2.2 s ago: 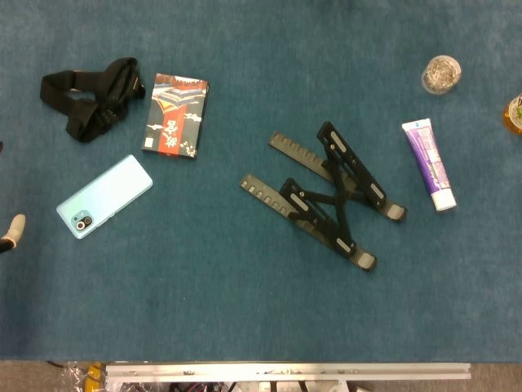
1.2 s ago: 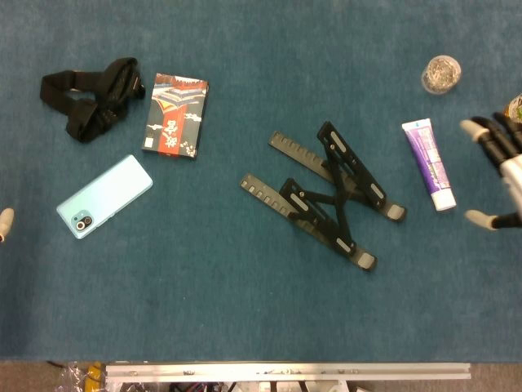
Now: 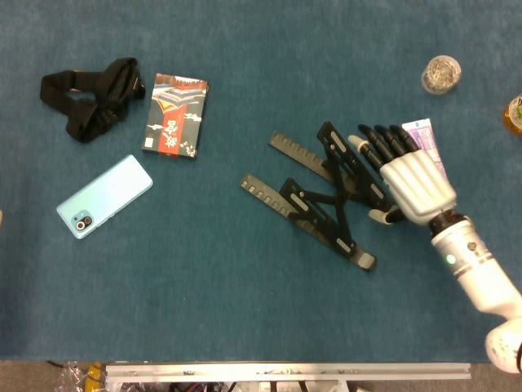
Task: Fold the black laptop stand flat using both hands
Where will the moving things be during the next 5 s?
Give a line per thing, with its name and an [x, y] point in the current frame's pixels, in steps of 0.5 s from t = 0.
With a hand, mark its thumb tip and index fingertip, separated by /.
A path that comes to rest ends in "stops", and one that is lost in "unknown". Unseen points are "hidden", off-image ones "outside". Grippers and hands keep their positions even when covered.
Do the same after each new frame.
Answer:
black folding laptop stand: [324, 194] [323, 190] [322, 174] [322, 162] [323, 158] [323, 158] [324, 161] [328, 171] [333, 182] stops
right robot hand: [371, 213]/[351, 139] [363, 204]/[344, 130] [361, 178]/[342, 104] [356, 170]/[337, 93] [349, 184]/[329, 100] [328, 212]/[304, 120] [307, 232]/[279, 140] [309, 236]/[279, 148] [324, 241]/[288, 154] [328, 243]/[288, 153] [327, 231]/[295, 150]

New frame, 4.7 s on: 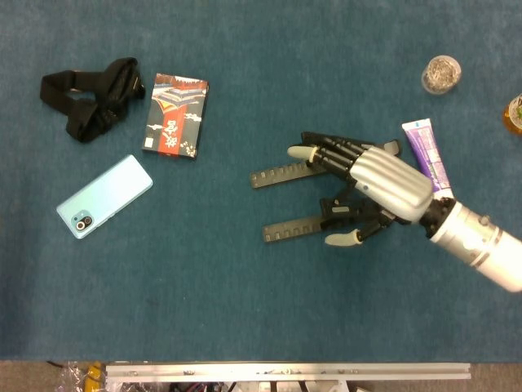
black folding laptop stand: [334, 185] [334, 185] [338, 183] [348, 180] [359, 176] stops
right robot hand: [328, 239]/[290, 151] [326, 226]/[299, 149] [327, 209]/[302, 138] [375, 190]/[362, 117] [419, 181]/[420, 105] [427, 188]/[432, 109] [382, 223]/[372, 139] [340, 264]/[311, 183] [353, 279]/[324, 204] [371, 269]/[350, 194] [339, 263]/[320, 186]

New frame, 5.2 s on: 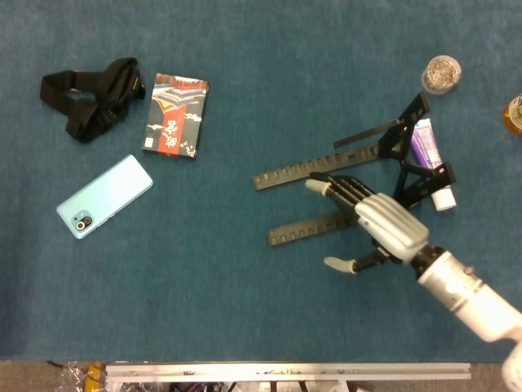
black folding laptop stand: [362, 175] [362, 175] [362, 175] [365, 175] [368, 175] [365, 178] [365, 178] [365, 178] [365, 178] [362, 179] [348, 186]
right robot hand: [326, 261]/[308, 183] [308, 227]/[302, 148] [319, 206]/[321, 127] [330, 200]/[336, 124] [334, 201]/[340, 128] [329, 202]/[336, 128] [313, 238]/[301, 156] [348, 242]/[330, 152] [403, 220]/[397, 130] [400, 224]/[393, 135] [362, 254]/[342, 167]

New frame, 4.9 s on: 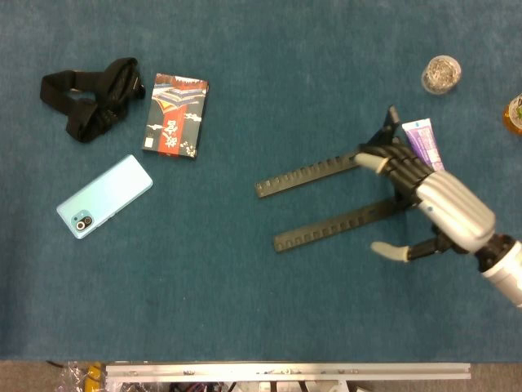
black folding laptop stand: [350, 184] [338, 194] [338, 194] [338, 194] [338, 194] [337, 193] [334, 191] [329, 178] [327, 165] stops
left robot hand: outside outside [5, 215]/[0, 140] [25, 215]/[20, 139] [30, 218]/[27, 143] [17, 221]/[13, 145] [5, 222]/[4, 148] outside [19, 220]/[22, 146] [83, 216]/[97, 145] [152, 217]/[178, 153]
right robot hand: [374, 246]/[357, 158] [316, 286]/[279, 203] [353, 263]/[317, 188] [385, 250]/[348, 179] [380, 243]/[339, 176] [350, 237]/[306, 176] [319, 236]/[273, 178] [294, 217]/[251, 158] [284, 197]/[252, 130] [303, 189]/[288, 112] [339, 179]/[337, 103]

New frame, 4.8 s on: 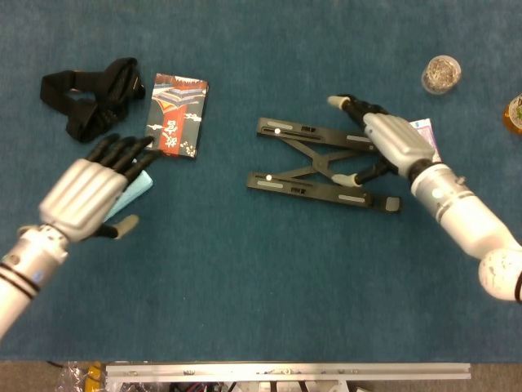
black folding laptop stand: [327, 165] [327, 165] [315, 174] [303, 183] [290, 189] [272, 199] [264, 204] [261, 205] [259, 206] [257, 207] [251, 207]
left robot hand: [135, 219]/[161, 153] [176, 215]/[205, 153] [173, 218]/[202, 157] [172, 224]/[202, 163] [184, 238]/[215, 179] [196, 236]/[227, 177] [204, 232]/[236, 176] [209, 231]/[241, 177] [214, 233]/[245, 180] [219, 230]/[250, 176] [224, 229]/[256, 175]
right robot hand: [334, 178]/[330, 100] [345, 180]/[346, 107] [335, 193]/[337, 124] [325, 206]/[327, 139] [313, 213]/[312, 147] [293, 226]/[289, 159] [284, 232]/[278, 166] [281, 233]/[276, 168] [279, 234]/[273, 169] [277, 237]/[271, 171] [270, 244]/[261, 179]

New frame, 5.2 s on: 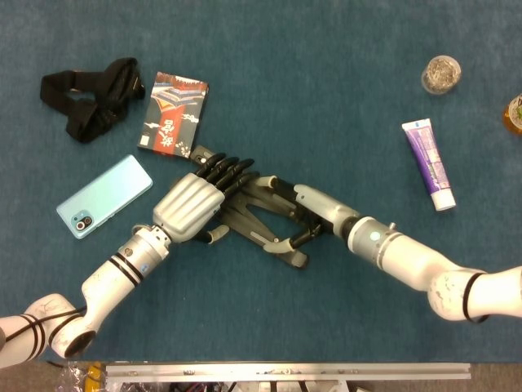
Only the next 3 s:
black folding laptop stand: [249, 207] [242, 210] stops
left robot hand: [226, 229]/[259, 175] [228, 227]/[260, 173] [227, 226]/[259, 172] [191, 209]/[218, 151] [119, 183]/[128, 117] [47, 178]/[38, 107] [21, 188]/[7, 115]
right robot hand: [266, 247]/[256, 182] [257, 261]/[245, 195] [255, 266]/[242, 199] [294, 239]/[281, 163] [359, 205]/[355, 121] [427, 191]/[437, 103] [461, 193]/[478, 105]

